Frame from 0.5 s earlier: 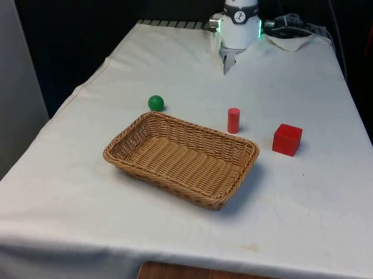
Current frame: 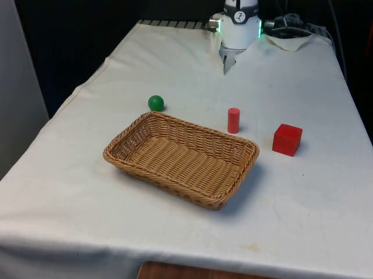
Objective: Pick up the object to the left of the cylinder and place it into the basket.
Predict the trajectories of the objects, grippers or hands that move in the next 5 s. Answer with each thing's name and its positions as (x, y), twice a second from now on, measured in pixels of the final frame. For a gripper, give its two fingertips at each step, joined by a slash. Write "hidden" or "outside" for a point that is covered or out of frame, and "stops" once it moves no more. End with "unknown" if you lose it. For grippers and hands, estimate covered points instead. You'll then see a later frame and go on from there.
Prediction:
red cube: (287, 139) (287, 139) (287, 139) (287, 139) (287, 139) (287, 139) (287, 139) (287, 140) (286, 140) (286, 141) (278, 125)
black robot gripper: outside outside outside (277, 88)/(326, 91) (286, 106)/(332, 110) (280, 119)/(325, 124) (268, 129)/(310, 137) (265, 135)/(303, 143) (268, 138)/(301, 144) (272, 141)/(298, 146) (263, 125)/(291, 130)

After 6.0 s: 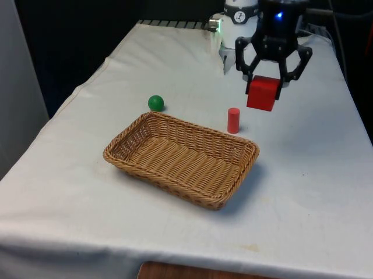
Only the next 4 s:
red cube: (263, 93) (235, 104) (210, 120) (191, 143) (185, 154) stops
black robot gripper: (247, 94)/(277, 99) (219, 104)/(248, 111) (194, 119)/(222, 127) (176, 142)/(203, 151) (168, 148)/(197, 159) (162, 140)/(198, 153) (156, 132)/(199, 147) (156, 114)/(202, 127) (163, 98)/(209, 109)

